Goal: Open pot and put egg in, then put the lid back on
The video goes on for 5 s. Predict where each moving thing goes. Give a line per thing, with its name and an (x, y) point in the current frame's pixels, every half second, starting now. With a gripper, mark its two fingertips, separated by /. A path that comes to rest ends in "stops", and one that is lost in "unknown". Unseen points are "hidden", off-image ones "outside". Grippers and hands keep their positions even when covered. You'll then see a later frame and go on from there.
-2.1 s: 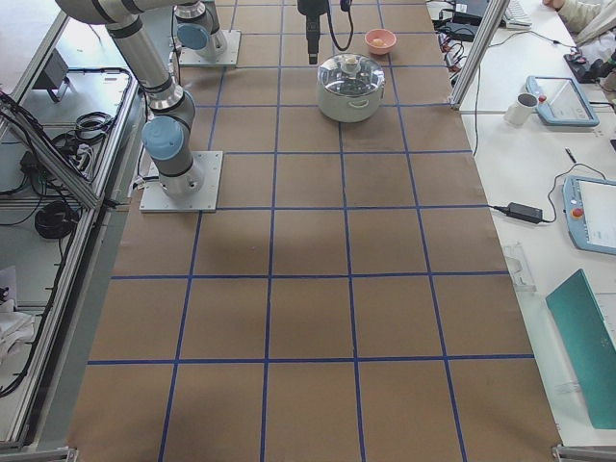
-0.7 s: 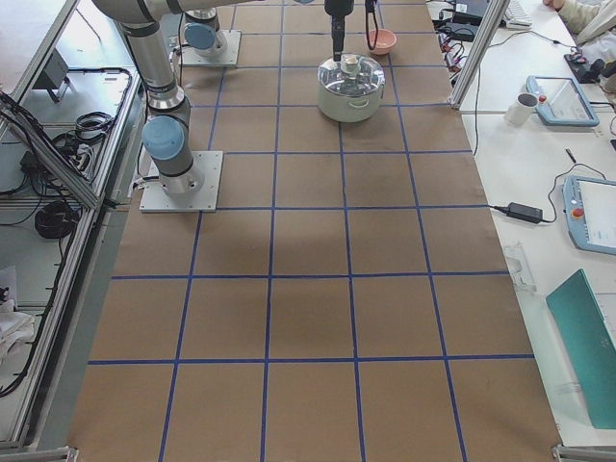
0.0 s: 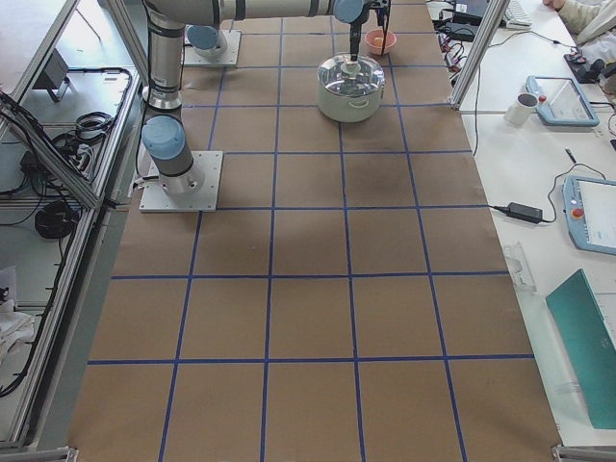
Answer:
glass pot lid: (350, 73) (350, 73) (350, 73) (351, 73) (352, 73) (355, 69) (358, 69) (361, 83) (362, 93) (362, 101) (363, 109)
robot's left gripper: (376, 13)/(379, 25) (380, 24)/(382, 37) (381, 31)/(381, 43) (379, 35)/(378, 47) (376, 37)/(375, 49) (376, 39)/(374, 50) (375, 43)/(375, 49) (376, 43)/(375, 49) (378, 33)/(377, 39) (375, 13)/(375, 19) (366, 36)/(367, 42)
robot's right gripper: (355, 44)/(354, 60) (352, 49)/(350, 65) (351, 54)/(350, 70) (349, 58)/(348, 72) (350, 62)/(350, 70) (355, 56)/(354, 65) (357, 53)/(357, 62) (360, 66)/(360, 76) (361, 80)/(362, 91) (362, 89)/(363, 99) (362, 92)/(364, 103)

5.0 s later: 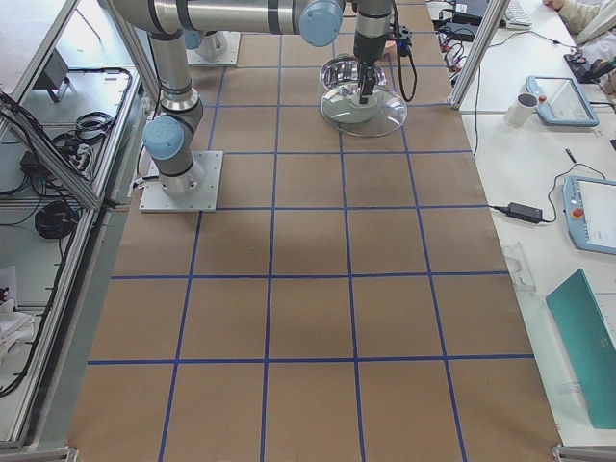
glass pot lid: (363, 110) (363, 110) (363, 107) (361, 99) (357, 82) (354, 75) stops
robot's left gripper: (365, 39)/(366, 45) (354, 64)/(356, 70) (351, 70)/(353, 77) (353, 42)/(357, 55) outside/(331, 0) outside stops
robot's right gripper: (362, 92)/(364, 103) (361, 92)/(363, 103) (361, 92)/(363, 103) (360, 85)/(362, 96) (355, 66)/(358, 76) (348, 55)/(354, 64) (345, 55)/(351, 63) (344, 56)/(350, 64) (344, 59)/(350, 67) stops

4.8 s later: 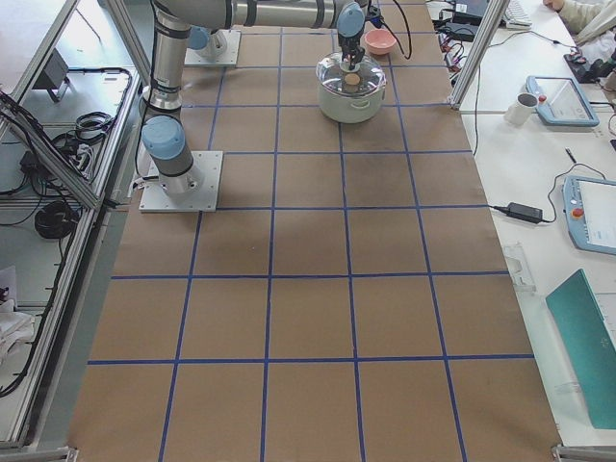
robot's right gripper: (345, 61)/(351, 69) (345, 62)/(351, 70) (345, 63)/(351, 70) (346, 62)/(352, 70) (345, 64)/(351, 72) (346, 61)/(353, 69) (340, 45)/(351, 61) (345, 48)/(354, 65) (350, 63)/(354, 83) (347, 68)/(349, 88) (346, 69)/(348, 89)

